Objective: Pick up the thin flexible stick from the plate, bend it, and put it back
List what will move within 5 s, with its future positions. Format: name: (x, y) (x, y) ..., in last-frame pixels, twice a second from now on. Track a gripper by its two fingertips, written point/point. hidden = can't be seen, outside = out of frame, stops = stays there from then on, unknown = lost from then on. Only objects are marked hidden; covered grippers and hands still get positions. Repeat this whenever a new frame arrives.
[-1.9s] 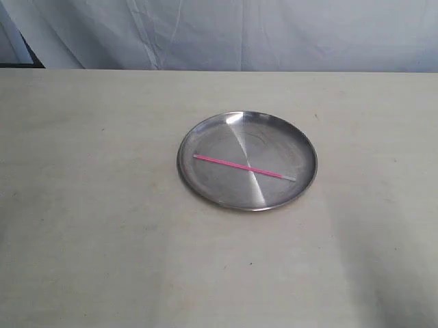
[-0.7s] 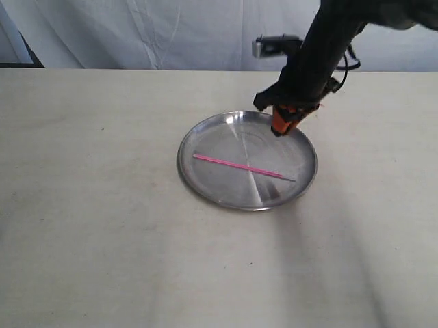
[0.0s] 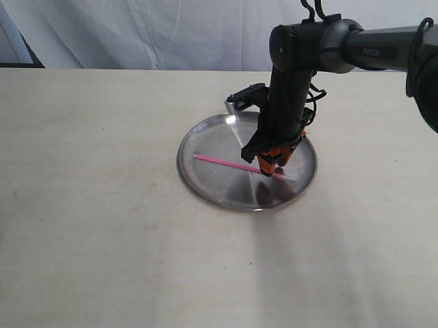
thin pink flexible stick: (244, 168) (252, 156) (250, 141) (242, 138) (196, 161) (107, 228) (56, 191) (11, 254) (7, 272) (4, 284) (8, 295)
robot's left gripper: outside outside outside outside outside outside outside outside (1, 189)/(1, 189) outside outside
robot's right gripper: (263, 175)/(278, 164) (275, 179)/(278, 177) (268, 174)/(270, 173) (264, 156)/(266, 155) (231, 171)/(233, 170) (157, 283)/(159, 281) (93, 257)/(96, 254) (49, 310)/(52, 306) outside (36, 295)/(52, 279) (14, 271)/(60, 237)

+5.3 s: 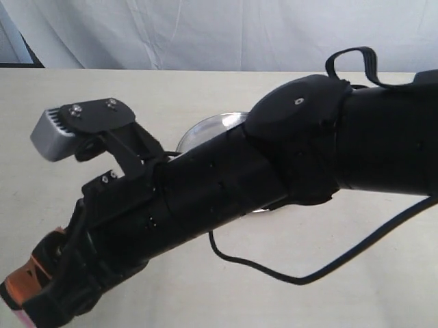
thin pink flexible stick: (14, 310) (3, 274) (2, 292) hidden hidden hidden (1, 285) (1, 315) (2, 298) (3, 284) hidden
robot's left gripper: outside outside (17, 203)/(17, 203) (4, 190)/outside (13, 201)/(12, 201) (6, 197)/(6, 198) outside outside outside outside outside
robot's right gripper: (4, 301)/(46, 259) (6, 321)/(21, 303) outside outside outside outside outside outside outside outside outside

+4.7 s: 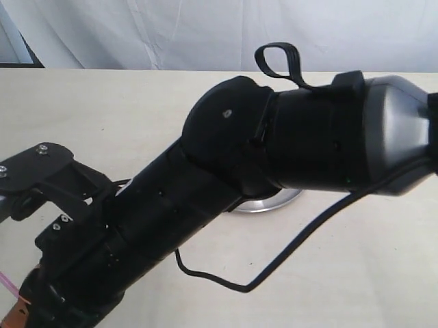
thin pink flexible stick: (3, 279) hidden hidden hidden (58, 170) (209, 94) (230, 137) (244, 162) stops
round steel plate: (244, 162) (244, 162) (244, 162) (244, 162) (244, 162) (244, 162) (247, 160) (251, 159) stops
robot's left gripper: outside outside (4, 198)/(3, 199) (4, 199)/(3, 201) (6, 191)/outside outside outside stops
robot's right gripper: outside outside outside outside (60, 215)/(61, 214) (210, 140)/(211, 140) (242, 176)/(243, 176) (235, 182)/(256, 174) (268, 119)/(268, 119) (301, 144)/(301, 144) (342, 108)/(342, 108)

